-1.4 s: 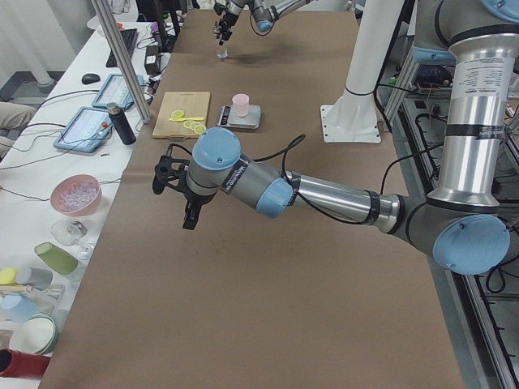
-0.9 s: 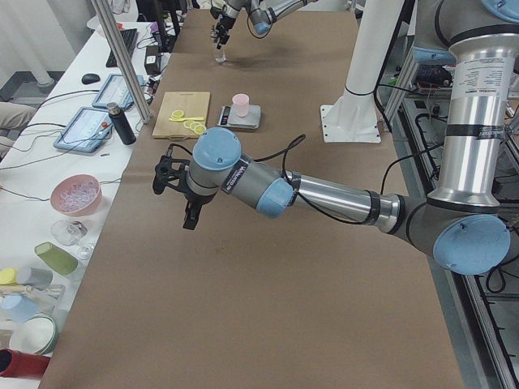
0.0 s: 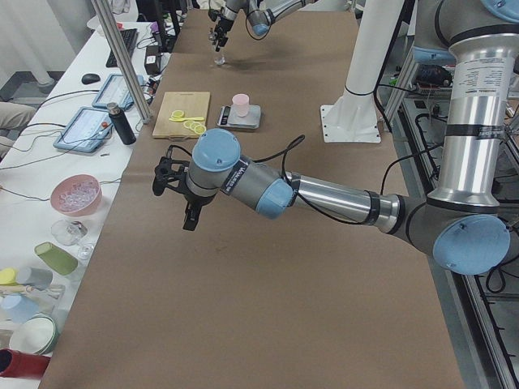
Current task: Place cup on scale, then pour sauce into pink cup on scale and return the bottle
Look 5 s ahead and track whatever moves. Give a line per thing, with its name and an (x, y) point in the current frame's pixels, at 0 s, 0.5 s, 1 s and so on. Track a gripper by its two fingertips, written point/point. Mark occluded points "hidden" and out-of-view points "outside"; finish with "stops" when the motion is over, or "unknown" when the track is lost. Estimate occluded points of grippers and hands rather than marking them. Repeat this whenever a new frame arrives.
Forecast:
robot's left gripper: (187, 224)/(195, 194) (188, 224)/(195, 195) (188, 224)/(195, 195) (187, 225)/(195, 195) (187, 225)/(194, 195) (187, 225)/(194, 195) (187, 224)/(194, 195) (187, 225)/(194, 196) (191, 226)/(198, 197) (193, 229)/(200, 199) (194, 239)/(202, 209)
robot's right gripper: (217, 53)/(214, 47) (217, 53)/(214, 48) (217, 53)/(214, 48) (218, 54)/(213, 46) (220, 53)/(215, 45) (225, 50)/(220, 42) (233, 46)/(228, 38) (244, 39)/(238, 32) (244, 21)/(240, 15) (241, 7)/(237, 1) (240, 0)/outside

